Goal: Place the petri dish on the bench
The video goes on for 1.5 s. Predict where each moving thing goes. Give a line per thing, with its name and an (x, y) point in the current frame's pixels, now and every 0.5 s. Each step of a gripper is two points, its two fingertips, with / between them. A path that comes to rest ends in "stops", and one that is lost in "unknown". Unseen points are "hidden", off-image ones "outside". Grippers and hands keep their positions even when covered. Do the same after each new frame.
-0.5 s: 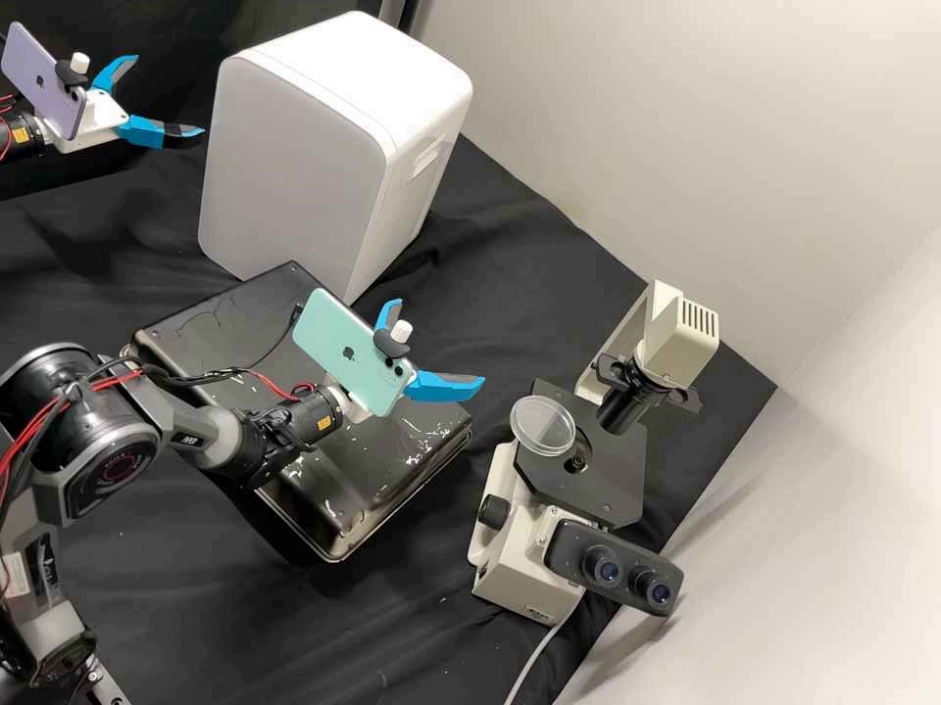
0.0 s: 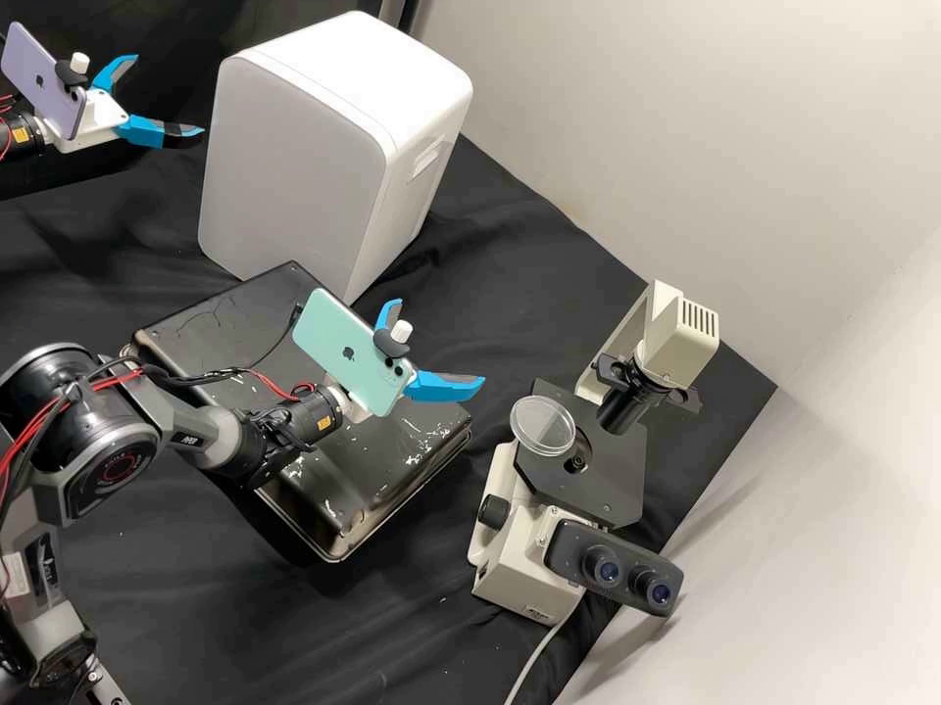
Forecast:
left gripper: (138, 57)/(204, 132) (160, 79)/(213, 167) (167, 131)/(199, 229) (163, 211)/(160, 318)

